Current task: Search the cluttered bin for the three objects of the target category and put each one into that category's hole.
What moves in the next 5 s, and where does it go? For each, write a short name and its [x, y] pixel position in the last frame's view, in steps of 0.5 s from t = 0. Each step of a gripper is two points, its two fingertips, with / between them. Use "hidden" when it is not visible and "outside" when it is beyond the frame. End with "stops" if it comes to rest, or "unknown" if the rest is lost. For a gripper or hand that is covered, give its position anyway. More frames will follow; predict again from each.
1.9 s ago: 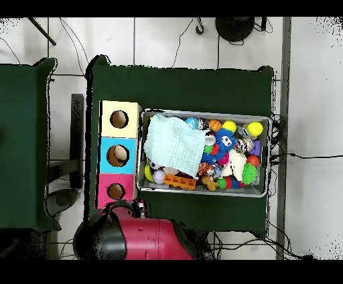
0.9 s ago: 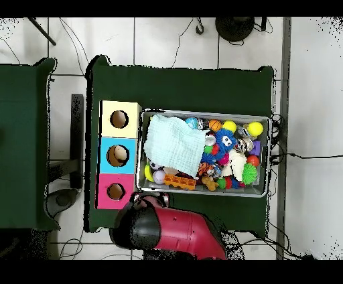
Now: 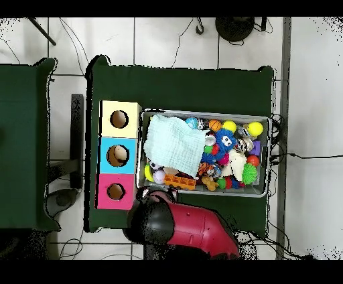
gripper: [155, 187]/[167, 187] [157, 183]/[168, 183] [157, 182]/[168, 181] [157, 180]/[169, 179] [158, 173]/[169, 172] [159, 169]/[170, 168] [163, 168]/[174, 167] [174, 167]/[185, 167] [182, 165]/[193, 166] [188, 169]/[199, 170] [196, 174]/[206, 175]

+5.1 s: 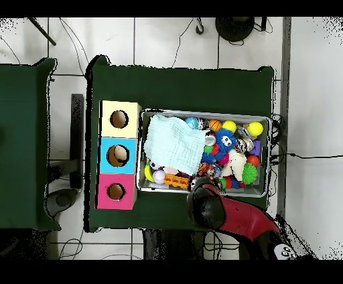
gripper: [199, 175]/[209, 176] [202, 180]/[213, 181] [197, 180]/[207, 181] [185, 178]/[195, 178] [175, 175]/[186, 174] [178, 170]/[188, 170] [186, 163]/[197, 163] [193, 152]/[203, 152] [204, 140]/[215, 140] [214, 120]/[226, 120] [224, 108]/[236, 107]

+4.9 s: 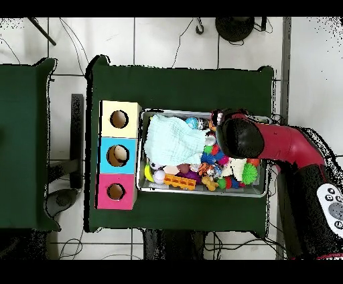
gripper: [222, 109]/[234, 108] [226, 104]/[237, 103] [222, 96]/[233, 94] [227, 101]/[238, 98] [243, 98]/[254, 96] [256, 95]/[267, 93] [262, 104]/[274, 103] [260, 112]/[272, 111] [246, 118]/[257, 118] [237, 124]/[247, 123] [232, 130]/[242, 129]

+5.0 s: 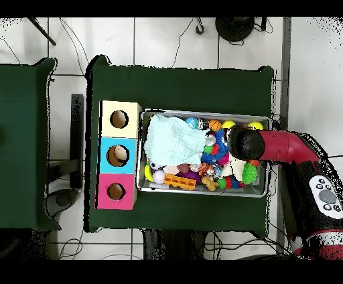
gripper: [232, 130]/[242, 129] [232, 134]/[242, 133] [239, 135]/[249, 133] [240, 136]/[251, 134] [236, 135]/[246, 133] [236, 133]/[247, 131] [240, 131]/[250, 129] [243, 130]/[253, 128] [240, 128]/[250, 126] stops

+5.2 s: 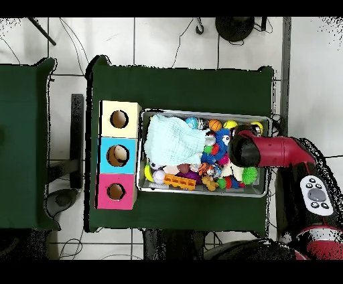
gripper: [241, 126]/[252, 124] [245, 124]/[256, 123] [246, 125]/[256, 123] [247, 124]/[255, 123] [249, 123]/[250, 123] [248, 123]/[249, 123] [242, 124]/[243, 124] [237, 117]/[238, 117] [226, 111]/[228, 111] [214, 119]/[215, 119] [201, 136]/[203, 136]

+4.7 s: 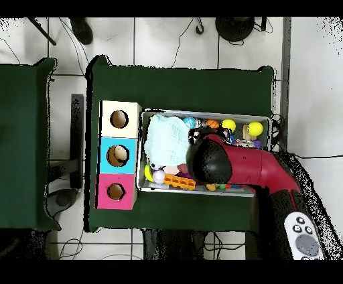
camouflage-patterned toy: hidden hidden hidden [140, 177] [138, 174] [135, 171] [132, 169] [128, 167] [126, 162] [124, 154] [119, 153]
gripper: [209, 125]/[211, 125] [193, 145]/[195, 145] [171, 164]/[173, 164] [147, 172]/[148, 172] [137, 169]/[138, 169] [135, 162]/[137, 162] [132, 162]/[133, 162] [127, 160]/[129, 161] [127, 157]/[128, 157] [124, 147]/[126, 148] [118, 144]/[119, 145]

